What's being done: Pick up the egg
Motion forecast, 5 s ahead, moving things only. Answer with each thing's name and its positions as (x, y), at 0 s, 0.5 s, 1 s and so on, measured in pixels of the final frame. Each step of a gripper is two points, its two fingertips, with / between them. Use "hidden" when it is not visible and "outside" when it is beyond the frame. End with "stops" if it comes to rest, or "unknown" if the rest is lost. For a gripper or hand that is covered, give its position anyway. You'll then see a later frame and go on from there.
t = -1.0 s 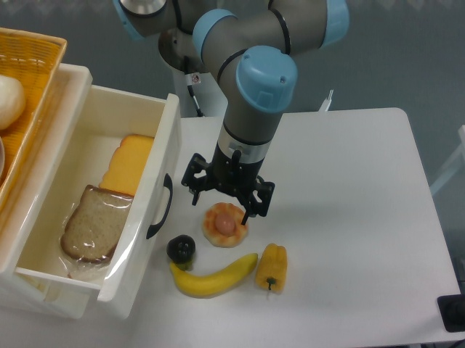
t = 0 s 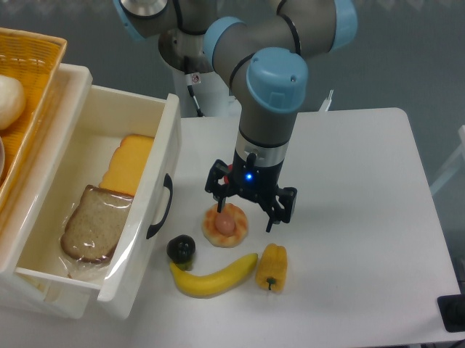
gripper: (266, 227)/(222, 208) (265, 235)/(223, 215) (268, 234)/(235, 207) (253, 233)/(227, 203) (249, 224)/(218, 200) (242, 230)/(207, 213) (246, 228)/(212, 211) (244, 229)/(210, 213) (237, 229)/(210, 215) stops

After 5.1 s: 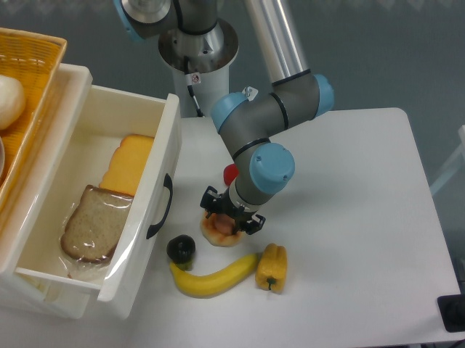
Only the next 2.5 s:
brown egg: (225, 224) (225, 224) (230, 226) (236, 225) (242, 222) (246, 220)
gripper: (236, 229)/(209, 214) (232, 226)/(217, 217) (234, 228)/(222, 220) (249, 230)/(238, 220) (254, 227)/(244, 213) (251, 228)/(241, 215)

